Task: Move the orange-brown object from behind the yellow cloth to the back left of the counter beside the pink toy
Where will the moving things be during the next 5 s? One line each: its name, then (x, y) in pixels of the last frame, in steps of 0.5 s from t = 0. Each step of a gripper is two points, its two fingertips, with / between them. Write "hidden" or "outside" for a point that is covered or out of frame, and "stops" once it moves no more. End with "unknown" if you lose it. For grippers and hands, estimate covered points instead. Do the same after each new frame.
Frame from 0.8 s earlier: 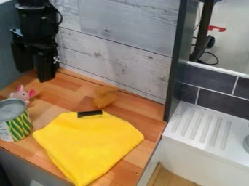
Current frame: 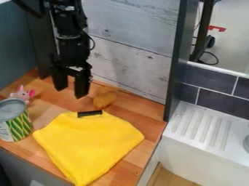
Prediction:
orange-brown toy chicken piece: (105, 97) (105, 97) (105, 97) (105, 97) (105, 97) (94, 89) (75, 73) (53, 75) (51, 84) (53, 88) (53, 88)
black robot gripper: (61, 90)/(81, 97) (72, 91)/(92, 99) (80, 97)/(99, 105) (86, 101)/(103, 109) (91, 104)/(105, 109) (82, 97)/(95, 100) (64, 81)/(78, 85) (41, 84)/(55, 86) (40, 94)/(53, 96) (39, 94)/(53, 97) (31, 76)/(48, 83)

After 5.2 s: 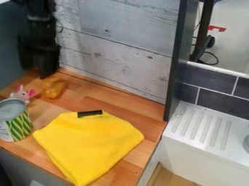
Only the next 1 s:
black robot gripper: (27, 69)/(46, 77) (28, 78)/(48, 91) (24, 90)/(44, 106)

